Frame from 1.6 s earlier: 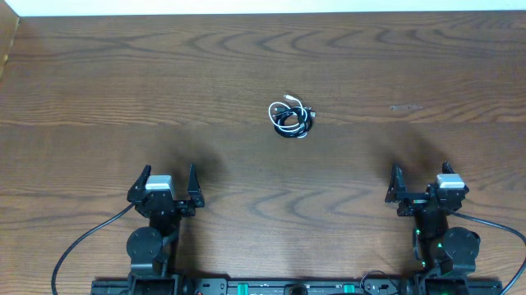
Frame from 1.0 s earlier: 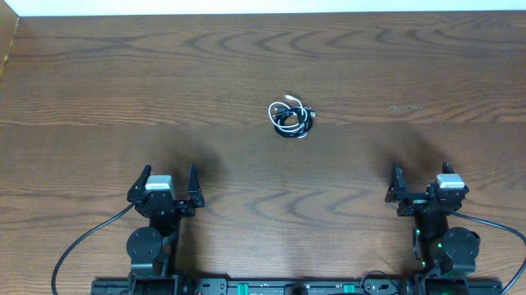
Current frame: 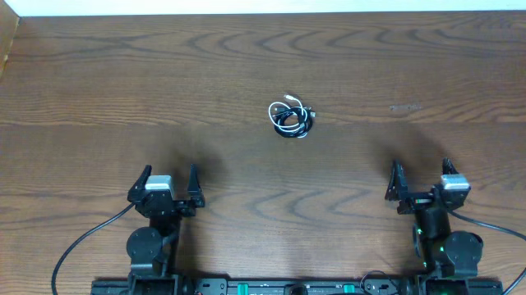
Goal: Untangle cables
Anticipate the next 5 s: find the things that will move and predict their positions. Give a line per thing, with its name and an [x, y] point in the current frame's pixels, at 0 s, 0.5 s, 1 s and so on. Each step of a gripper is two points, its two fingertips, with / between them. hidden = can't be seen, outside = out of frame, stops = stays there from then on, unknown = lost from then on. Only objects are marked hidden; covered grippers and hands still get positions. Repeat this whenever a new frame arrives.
robot's left gripper: [155, 166]/[195, 165] [176, 152]/[217, 167] [150, 143]/[198, 155] [203, 127]/[236, 136] [202, 134]/[240, 132] [205, 147]/[243, 139] [209, 157]/[245, 147] stops
robot's right gripper: [395, 161]/[440, 159] [390, 170]/[427, 150] [404, 173]/[458, 144] [356, 143]/[376, 105] [308, 124]/[345, 123] [303, 114]/[328, 118] [302, 117]/[314, 120] [303, 118]/[309, 120] [304, 122]/[308, 123] [302, 121]/[310, 123] [313, 116]/[325, 120]

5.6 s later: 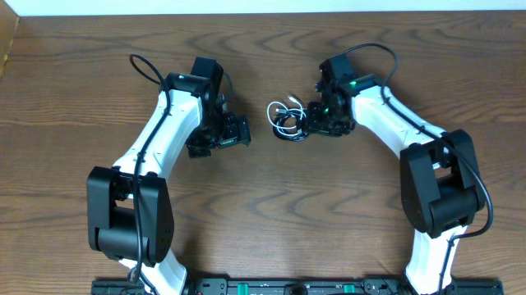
black cable: [292, 125] [296, 120] [300, 114] [297, 119] [292, 126] [289, 109] [286, 107] [285, 117] [284, 131] [289, 130] [291, 126]
white cable: [287, 117] [290, 115] [294, 113] [293, 125] [297, 141] [292, 118] [287, 114] [285, 127] [284, 145] [292, 144] [292, 138]
robot's left gripper: [210, 154]/[247, 144] [210, 155]/[247, 144] [210, 154]/[247, 143] [221, 155]/[256, 143] [258, 153]/[285, 134] [267, 146]/[287, 129] [244, 129]/[269, 114] [257, 128]/[272, 117] [265, 138]/[283, 123] [274, 132]/[275, 132] [260, 140]/[282, 124]
robot's right gripper: [305, 128]/[318, 131] [310, 131]/[313, 132] [307, 127]/[307, 127] [304, 81]/[304, 81] [276, 59]/[276, 59] [277, 62]/[277, 62] [277, 62]/[277, 62] [277, 65]/[277, 65] [278, 64]/[278, 64] [276, 69]/[276, 69] [292, 70]/[292, 70]

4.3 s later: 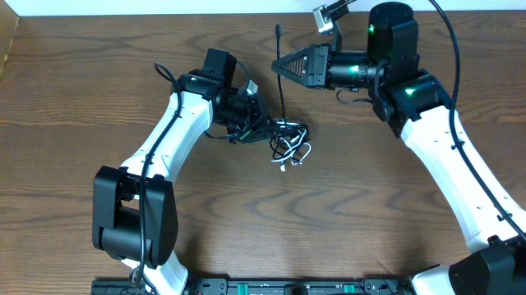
black cable: [288, 131] [291, 127] [293, 124] [290, 130] [288, 134] [288, 137] [287, 141] [286, 147] [285, 148] [279, 148] [278, 112]
white cable: [292, 146] [292, 140] [293, 134] [291, 143] [290, 149] [292, 151] [291, 153] [288, 154] [288, 154] [283, 152] [277, 115]
robot's left gripper: [274, 134]/[280, 130] [271, 132]/[273, 131] [260, 142]/[286, 126] [261, 137]/[287, 122] [264, 136]/[286, 124] [280, 132]/[281, 131] [261, 132]/[263, 132] [248, 139]/[268, 127] [236, 142]/[256, 129] [230, 143]/[251, 130] [261, 132]/[276, 121]
robot's right gripper: [275, 65]/[275, 65] [288, 72]/[288, 72] [289, 69]/[289, 69] [280, 68]/[280, 68] [278, 66]/[278, 66] [263, 72]/[263, 72] [315, 86]/[315, 86] [327, 105]/[360, 119] [288, 140]/[315, 144] [284, 149]/[284, 149] [281, 109]/[281, 109]

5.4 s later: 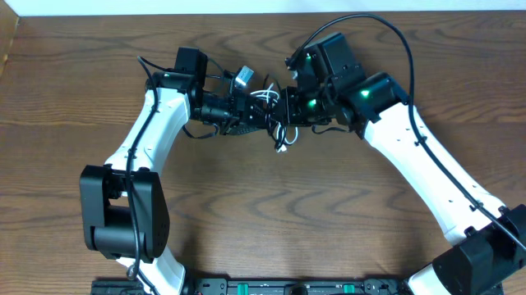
black cable: [277, 115] [279, 115] [286, 133] [275, 135] [279, 124] [269, 124] [266, 131] [264, 138] [279, 125] [288, 130] [285, 157]
white cable: [275, 114] [275, 116] [282, 127] [270, 134] [264, 120] [250, 118] [257, 127] [265, 137] [297, 112] [304, 111] [287, 160]
robot's left gripper: [273, 123]/[276, 121] [257, 134]/[258, 133] [241, 138]/[242, 137] [280, 102]/[280, 101] [282, 81]/[283, 80] [281, 74]/[281, 73] [290, 78]/[290, 77] [289, 78]/[290, 77] [230, 115]/[231, 114] [179, 142]/[181, 141] [152, 148]/[153, 147]
robot's right gripper: [273, 114]/[273, 114] [288, 114]/[288, 114] [344, 117]/[345, 118] [340, 124]/[348, 128] [300, 122]/[313, 127] [264, 110]/[280, 113] [239, 115]/[253, 117] [256, 131]/[256, 131] [308, 110]/[308, 110] [334, 85]/[334, 85] [412, 116]/[412, 116]

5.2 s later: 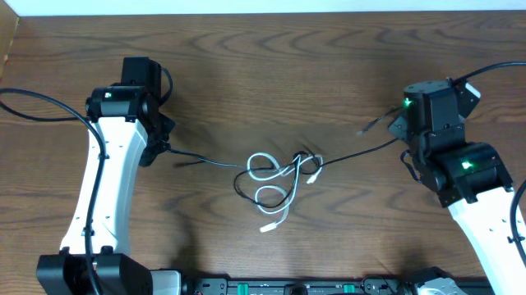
black cable: [284, 169] [270, 168] [272, 168] [286, 163] [339, 136] [349, 133] [329, 152] [330, 147] [321, 143] [308, 143] [363, 115]
white cable: [278, 184] [266, 168] [266, 168] [281, 159] [362, 123] [386, 116] [346, 132] [345, 133] [330, 135] [304, 137] [381, 114]
robot's left gripper: [149, 149]/[150, 148] [180, 126]/[181, 125] [200, 118]/[202, 117] [182, 134]/[183, 132] [153, 147]/[154, 146] [130, 154]/[131, 153] [167, 125]/[168, 124] [216, 49]/[216, 48] [200, 21]/[199, 20] [204, 52]/[204, 51] [191, 106]/[196, 92]
robot's right gripper: [418, 115]/[418, 115] [343, 106]/[369, 118] [272, 148]/[291, 150] [284, 155]/[284, 155] [392, 114]/[392, 114] [419, 104]/[419, 104] [372, 91]/[406, 111] [295, 104]/[330, 104] [249, 102]/[274, 94] [267, 82]/[267, 82] outside

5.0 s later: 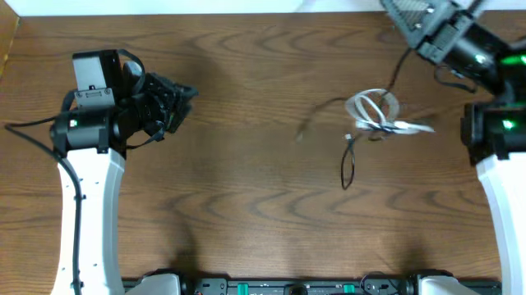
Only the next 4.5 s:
black cable: [363, 115] [339, 115] [319, 139] [312, 141] [310, 143] [308, 145] [308, 151] [309, 158] [306, 158] [309, 153]
white cable: [381, 114] [328, 153] [310, 149] [299, 149] [296, 152] [297, 157] [300, 168] [301, 179] [303, 179] [287, 161]
robot's left gripper: [191, 106]/[196, 92] [218, 119]/[232, 93] [253, 131]/[271, 107] [266, 134]/[287, 115] [265, 132]/[287, 120] [268, 124]/[294, 131] [284, 124]/[304, 139] [290, 142]/[300, 154] [294, 149]/[295, 150] [267, 124]/[268, 124]
robot's right gripper: outside [340, 15]/[340, 15] [317, 22]/[317, 22] [305, 25]/[305, 25] [293, 35]/[293, 35] [284, 51]/[284, 51] [279, 63]/[279, 63] [277, 66]/[277, 66] [277, 67]/[277, 67] [308, 70]/[308, 70]

